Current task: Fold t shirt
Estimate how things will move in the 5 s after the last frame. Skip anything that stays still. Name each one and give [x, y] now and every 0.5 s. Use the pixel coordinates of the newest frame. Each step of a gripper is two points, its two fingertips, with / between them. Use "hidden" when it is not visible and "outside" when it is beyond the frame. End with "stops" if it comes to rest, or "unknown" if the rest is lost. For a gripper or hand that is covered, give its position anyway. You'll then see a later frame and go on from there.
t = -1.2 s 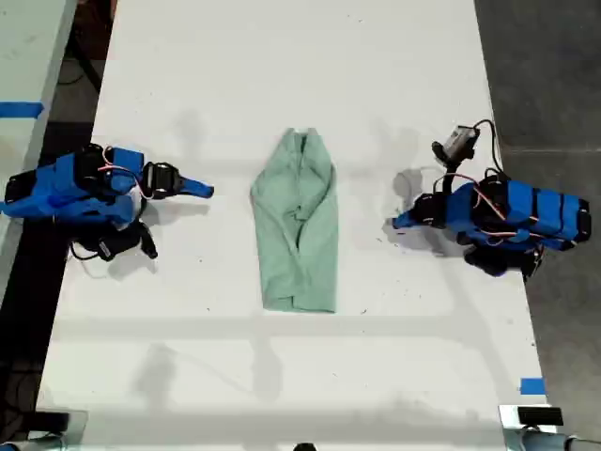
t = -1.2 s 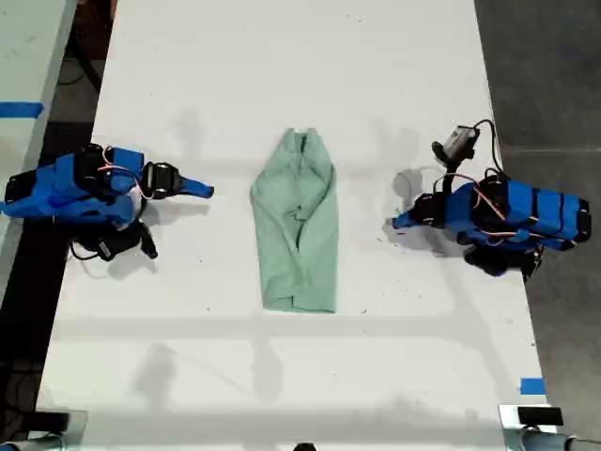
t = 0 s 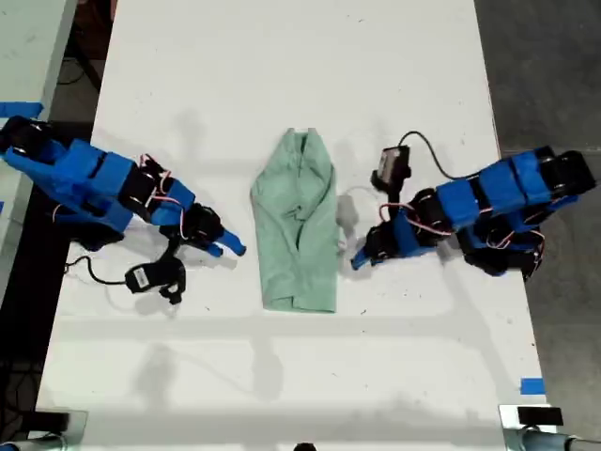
green t-shirt: [297, 225] [297, 225] [297, 225] [298, 219] [299, 206] [297, 189] stops
robot's left gripper: [228, 259]/[240, 258] [264, 295]/[278, 297] [276, 300]/[276, 300] [272, 296]/[273, 296] [284, 180]/[285, 180] [285, 151]/[295, 149] [275, 128]/[288, 124] [206, 139]/[206, 139] [200, 221]/[200, 221] [195, 245]/[199, 244] [194, 249]/[198, 248]
robot's right gripper: [364, 262]/[376, 262] [332, 292]/[346, 290] [332, 293]/[335, 292] [315, 286]/[318, 286] [317, 172]/[320, 172] [332, 143]/[341, 146] [340, 150]/[356, 153] [372, 183]/[376, 183] [406, 231]/[408, 231] [408, 257]/[416, 257] [409, 261]/[416, 257]

